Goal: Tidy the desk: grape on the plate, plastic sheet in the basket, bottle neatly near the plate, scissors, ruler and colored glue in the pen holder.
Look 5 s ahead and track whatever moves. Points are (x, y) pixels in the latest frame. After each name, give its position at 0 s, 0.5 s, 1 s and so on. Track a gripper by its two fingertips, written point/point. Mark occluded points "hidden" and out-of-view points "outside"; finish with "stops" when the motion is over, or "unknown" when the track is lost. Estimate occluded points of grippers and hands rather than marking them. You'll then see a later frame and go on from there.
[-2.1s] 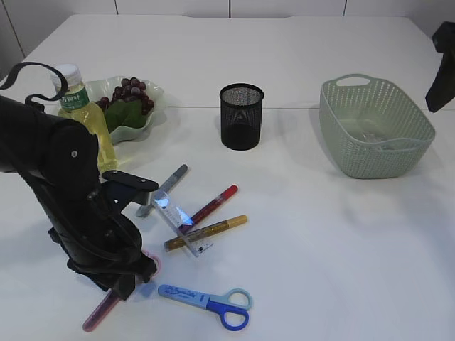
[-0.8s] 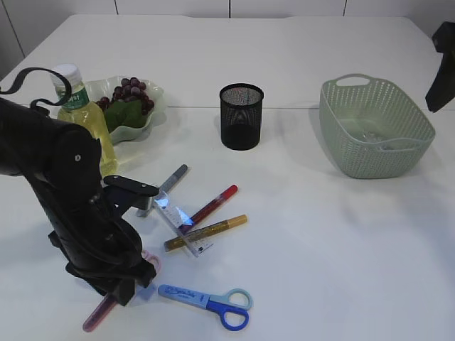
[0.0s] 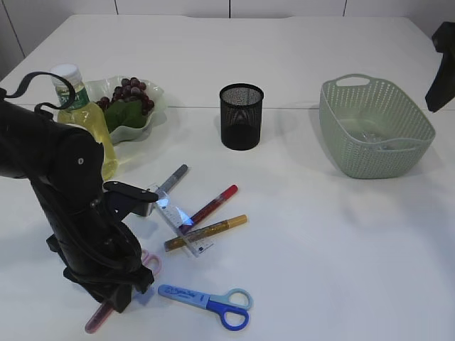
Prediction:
pink scissors: (124, 291) (124, 291) (124, 291) (118, 283) (118, 282) (118, 282) (117, 287) (117, 282) (117, 278) (120, 274) (126, 265)
robot's left gripper: (107, 298)/(122, 306) (108, 298)/(121, 305) (106, 299)/(119, 306) (96, 291)/(109, 299) (98, 291)/(109, 298) (101, 291)/(109, 296) (101, 295)/(109, 300) (100, 289)/(109, 294) (100, 288)/(109, 292) (104, 284)/(113, 289) (116, 271)/(125, 275)

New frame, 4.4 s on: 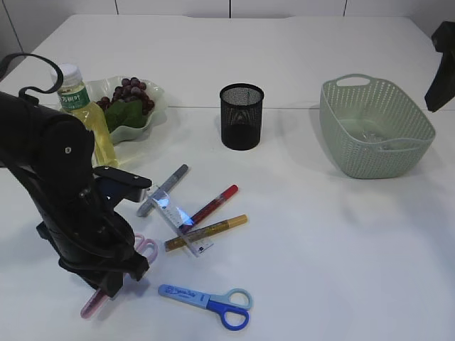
pink scissors: (119, 275) (125, 266) (131, 257) (137, 238) (156, 199) (172, 151) (184, 97) (201, 56) (222, 32) (243, 33) (248, 45)
robot's left gripper: (103, 285)/(112, 289) (115, 272)/(124, 276) (117, 269)/(126, 273) (122, 247)/(131, 251) (145, 211)/(153, 214) (166, 165)/(174, 167) (183, 112)/(192, 114) (193, 67)/(202, 70) (224, 42)/(232, 44) (247, 42)/(254, 44) (248, 52)/(255, 54)
robot's right gripper: (432, 104)/outside (432, 104)/outside (432, 104)/outside (432, 104)/outside (432, 104)/outside (432, 104)/outside (435, 105)/outside (432, 138)/outside stops

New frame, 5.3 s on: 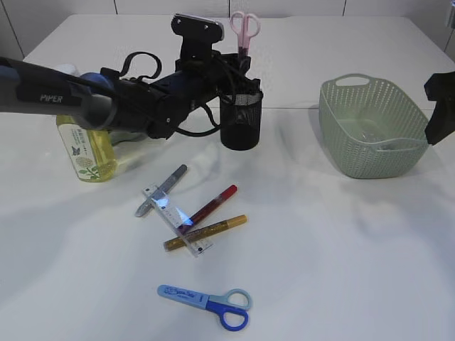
pink scissors: (243, 55) (243, 66) (243, 71) (243, 74) (244, 93) (245, 112) stops
robot's left gripper: (245, 61)/(252, 62) (245, 67)/(252, 69) (245, 73)/(252, 75) (245, 77)/(252, 79) (243, 81)/(252, 84) (241, 85)/(251, 87) (214, 80)/(224, 83) (166, 125)/(176, 132) (165, 137)/(171, 145) (128, 178)/(132, 192) (122, 187)/(124, 205)
robot's right gripper: (432, 138)/outside (431, 136)/outside (431, 136)/outside (431, 136)/outside (431, 136)/outside (431, 136)/outside (433, 140)/outside (434, 158)/outside (431, 162)/outside stops

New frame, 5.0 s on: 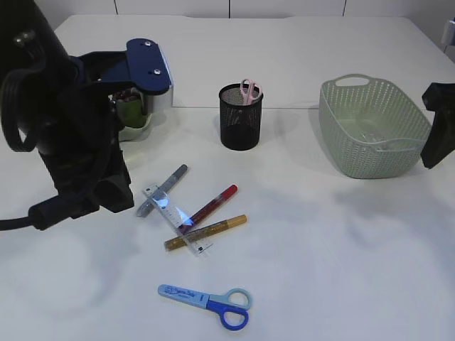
robot's left gripper: (122, 187)/(124, 205) (150, 213)/(150, 232) (165, 257)/(162, 283) (171, 264)/(169, 288) (177, 254)/(173, 277) (188, 273)/(181, 296) (184, 278)/(176, 301) (193, 267)/(185, 291) (193, 271)/(185, 297) (197, 272)/(190, 299) (203, 285)/(195, 313)

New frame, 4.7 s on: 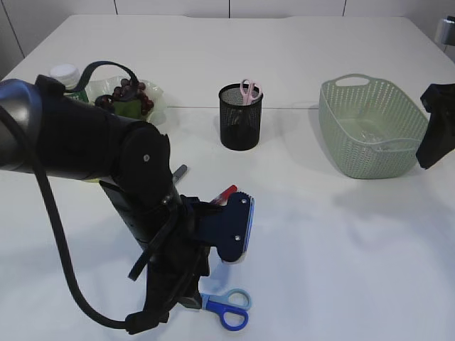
blue scissors: (208, 303) (208, 303) (208, 303) (208, 303) (208, 303) (208, 303) (208, 303) (208, 303) (210, 302) (212, 300) (219, 292)
robot's left gripper: (202, 278)/(195, 306) (205, 281)/(198, 309) (203, 287)/(196, 314) (201, 287)/(193, 314) (198, 289)/(189, 316) (196, 288)/(187, 315) (196, 291)/(187, 316) (195, 294)/(189, 312) (195, 296)/(190, 309) (201, 296)/(199, 309) (211, 282)/(210, 294)

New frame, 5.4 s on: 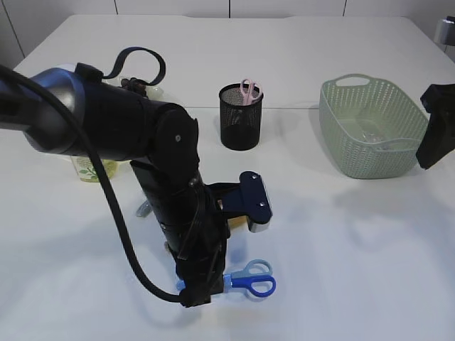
blue scissors: (228, 281) (242, 274) (258, 247) (260, 181) (257, 109) (246, 48) (246, 45) (242, 55) (243, 71) stops
robot's left gripper: (215, 278)/(216, 290) (227, 278)/(231, 289) (254, 258)/(262, 266) (264, 187)/(273, 192) (254, 116)/(264, 118) (242, 54)/(252, 56) (245, 52)/(255, 55) (243, 59)/(252, 61) (244, 74)/(253, 76) stops

